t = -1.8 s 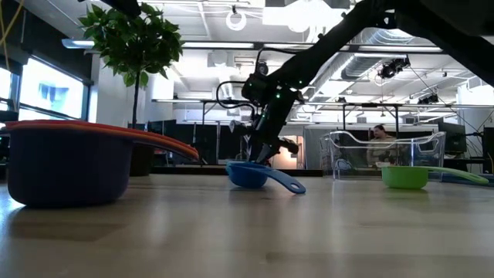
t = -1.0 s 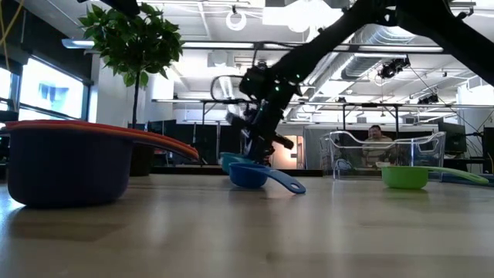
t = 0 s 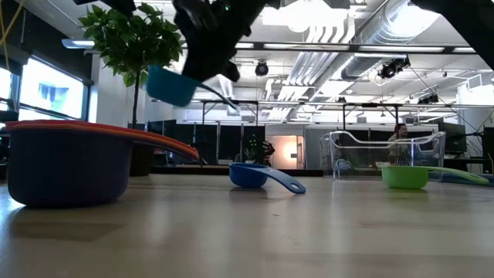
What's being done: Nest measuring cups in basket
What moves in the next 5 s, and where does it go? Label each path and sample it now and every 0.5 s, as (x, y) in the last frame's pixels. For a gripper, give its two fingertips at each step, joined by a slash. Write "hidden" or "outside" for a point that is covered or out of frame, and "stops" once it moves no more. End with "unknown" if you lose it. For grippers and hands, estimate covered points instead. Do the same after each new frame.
teal measuring cup: (176, 87) (130, 35) (113, 9) (113, 48) (104, 44) (96, 41) (94, 87) (91, 87) (85, 96) (86, 139) (86, 139)
robot's left gripper: (130, 16)/(133, 12) (126, 13)/(130, 8) (118, 7)/(123, 1) (117, 10)/(123, 4) (113, 20)/(119, 15) stops
robot's right gripper: (180, 88)/(180, 88) (135, 38)/(135, 38) (113, 8)/(113, 8) (119, 49)/(119, 49) (158, 64)/(158, 64) (106, 25)/(106, 25) (107, 86)/(107, 86) (99, 81)/(100, 82) (96, 89)/(98, 90) (112, 87)/(117, 92) (156, 69)/(164, 80)

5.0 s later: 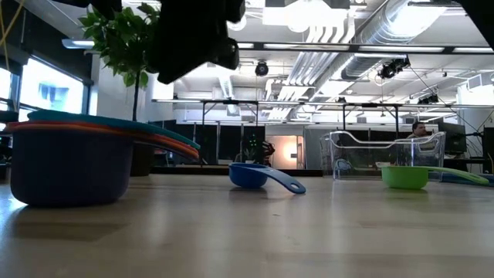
purple measuring cup: (77, 164) (77, 164) (77, 164) (81, 164) (85, 164) stops
orange measuring cup: (79, 156) (79, 156) (79, 156) (83, 156) (87, 156) stops
red measuring cup: (81, 150) (81, 150) (81, 150) (85, 150) (88, 150) stops
robot's left gripper: (113, 19)/(117, 14) (114, 19)/(118, 13) (112, 18)/(115, 11) (110, 17)/(113, 10) (110, 17)/(112, 10) (108, 18)/(110, 11) (80, 52)/(83, 48) (78, 104)/(82, 100) (78, 143)/(83, 140) (101, 149)/(107, 145) (102, 174)/(108, 170)
robot's right gripper: (156, 69)/(164, 80) (128, 81)/(146, 96) (133, 149)/(153, 157) (144, 141)/(161, 146) (180, 135)/(193, 138) (203, 86)/(211, 91) (235, 90)/(240, 96) (219, 124)/(227, 131) (188, 148)/(200, 154) (183, 146)/(194, 151) (183, 146)/(194, 152)

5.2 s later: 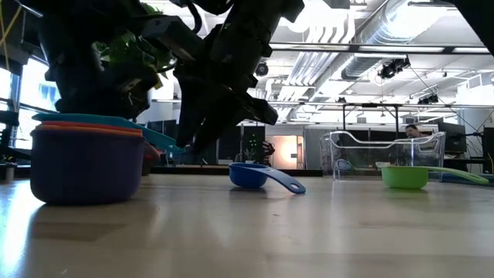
robot's left gripper: (117, 174)/(124, 170) (132, 171)/(139, 166) (135, 169)/(142, 164) (137, 155)/(143, 150) (129, 123)/(133, 117) (146, 44)/(148, 34) (152, 22)/(153, 12) (157, 30)/(158, 21) (157, 31)/(159, 23) (158, 33)/(160, 25) (156, 37)/(159, 30)
robot's right gripper: (181, 145)/(193, 151) (181, 145)/(193, 151) (169, 139)/(181, 145) (181, 122)/(192, 127) (212, 76)/(221, 81) (287, 90)/(291, 90) (334, 108)/(337, 107) (376, 111)/(381, 112) (381, 115)/(387, 117) (386, 116)/(390, 119) (388, 126)/(392, 128)

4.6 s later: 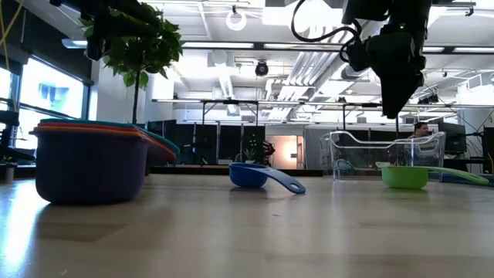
green measuring cup: (414, 177) (414, 177) (414, 177) (414, 177) (414, 177) (414, 177) (413, 176) (383, 158) (323, 115) (296, 82) (292, 73)
robot's left gripper: (158, 34)/(160, 26) (156, 38)/(158, 31) (155, 40)/(158, 34) (153, 41)/(156, 38) (147, 37)/(150, 34) (147, 38)/(150, 34) (147, 39)/(150, 35) (148, 41)/(150, 37) (152, 40)/(154, 33) (157, 74)/(161, 67) (151, 116)/(156, 110)
robot's right gripper: (385, 116)/(389, 119) (389, 130)/(392, 132) (383, 132)/(390, 135) (383, 132)/(395, 134) (386, 149)/(397, 150) (391, 169)/(401, 168) (401, 175)/(402, 175) (372, 156)/(372, 156) (307, 104)/(307, 104) (289, 71)/(289, 71) (286, 64)/(286, 64)

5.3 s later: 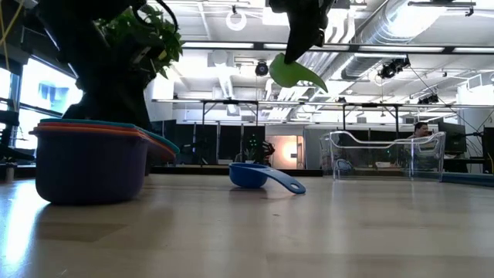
teal measuring cup: (95, 144) (95, 144) (101, 144) (107, 144) (110, 144) (110, 144) (110, 144) (124, 145) (143, 145) (162, 145) (184, 145)
green measuring cup: (292, 73) (291, 73) (291, 72) (290, 71) (274, 54) (258, 39) (272, 51) (279, 55) (282, 54) stops
purple measuring cup: (93, 164) (93, 164) (99, 164) (105, 164) (107, 164) (107, 164) (107, 164) (122, 165) (140, 166) (160, 166) (182, 167)
orange measuring cup: (94, 156) (94, 156) (100, 157) (106, 157) (108, 157) (108, 157) (108, 157) (123, 157) (141, 157) (160, 158) (182, 158)
red measuring cup: (95, 150) (95, 150) (100, 151) (106, 151) (109, 151) (109, 151) (109, 151) (124, 151) (142, 151) (161, 151) (183, 152)
robot's left gripper: (143, 139)/(149, 134) (136, 167)/(143, 162) (160, 173)/(168, 167) (186, 168)/(193, 162) (184, 105)/(190, 99) (137, 51)/(141, 41) (58, 89)/(60, 81) (27, 150)/(28, 146) (52, 171)/(55, 167) (110, 170)/(115, 164) (146, 164)/(152, 159)
robot's right gripper: (286, 64)/(286, 64) (286, 64)/(286, 64) (286, 64)/(286, 64) (285, 63)/(285, 63) (272, 46)/(272, 46) (247, 16)/(247, 16) (266, 38)/(266, 38) (272, 42)/(272, 42) (274, 41)/(274, 41) stops

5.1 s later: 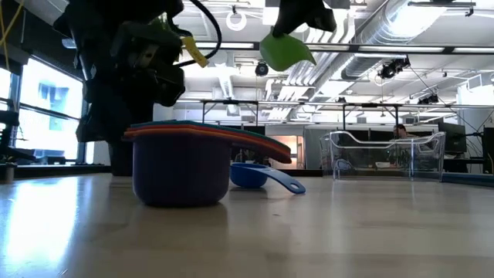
green measuring cup: (283, 52) (242, 19) (225, 11) (217, 17) (221, 47) (224, 64) (217, 66) (215, 81) (212, 83) (204, 107) (196, 130)
robot's left gripper: (144, 165)/(149, 160) (136, 123)/(139, 116) (144, 54)/(146, 43) (153, 52)/(157, 43) (157, 62)/(163, 55) (157, 65)/(163, 58) (159, 68)/(165, 61) (158, 70)/(163, 63) (158, 70)/(163, 63) (158, 70)/(163, 63) (156, 67)/(161, 60)
robot's right gripper: (276, 37)/(276, 37) outside outside outside (225, 43)/(225, 43) (232, 47)/(232, 47) (217, 46)/(217, 46) (230, 74)/(230, 74) (229, 70)/(227, 71) (225, 67)/(218, 68) (244, 83)/(244, 87)

